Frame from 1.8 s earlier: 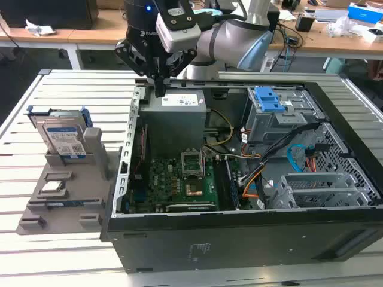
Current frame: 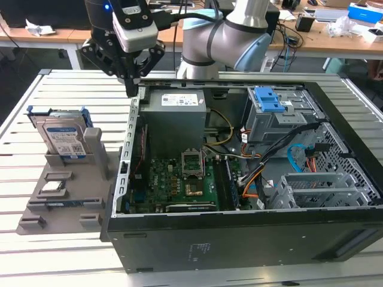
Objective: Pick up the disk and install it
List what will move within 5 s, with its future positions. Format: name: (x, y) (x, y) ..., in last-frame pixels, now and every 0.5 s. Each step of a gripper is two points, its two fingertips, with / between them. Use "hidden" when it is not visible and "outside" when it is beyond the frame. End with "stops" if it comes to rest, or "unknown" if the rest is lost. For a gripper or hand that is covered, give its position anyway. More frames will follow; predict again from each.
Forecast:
black two-finger gripper: (130, 97)/(135, 97) (123, 97)/(128, 97) (116, 97)/(121, 96) (107, 97)/(112, 96) (99, 97)/(104, 96) (91, 97)/(96, 96) (83, 97)/(88, 96) (75, 97)/(80, 96) (68, 97)/(73, 96) (62, 97)/(67, 96) (56, 97)/(61, 96)

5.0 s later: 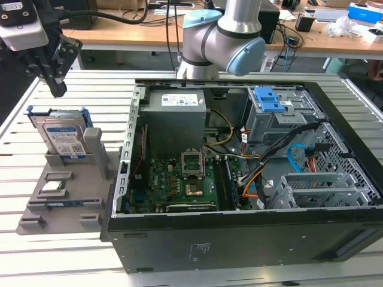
black two-finger gripper: (56, 97)/(61, 96) (49, 97)/(54, 96) (40, 97)/(45, 96) (32, 97)/(37, 96) (24, 96)/(29, 96) (23, 96)/(28, 96) stops

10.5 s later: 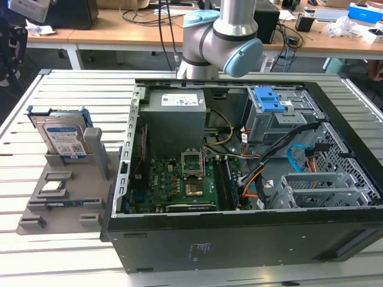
black two-finger gripper: (19, 97)/(22, 93) (19, 97)/(22, 93) (19, 97)/(22, 93) (19, 97)/(22, 93) (19, 97)/(21, 93) (19, 97)/(21, 93) (19, 97)/(21, 93) (18, 98)/(22, 91) (16, 98)/(23, 88) (15, 99)/(24, 86) (14, 100)/(25, 83)

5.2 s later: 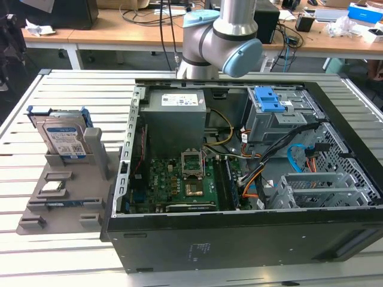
black two-finger gripper: (13, 100)/(26, 82) (15, 103)/(27, 84) (17, 105)/(29, 86) (19, 108)/(31, 88) (23, 111)/(35, 92) (28, 115)/(39, 96) (33, 118)/(44, 99) (37, 123)/(47, 105) (40, 126)/(50, 108) (44, 129)/(54, 111) (47, 132)/(56, 114)

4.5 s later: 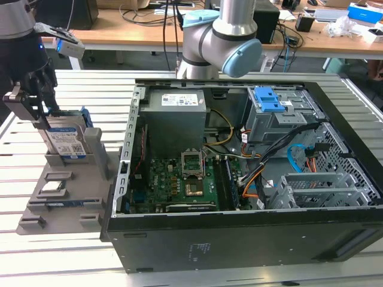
black two-finger gripper: (44, 129)/(54, 111) (47, 132)/(56, 114) (50, 135)/(59, 117) (51, 137)/(60, 119) (52, 138)/(61, 120) (53, 138)/(61, 121) (54, 136)/(60, 124) stops

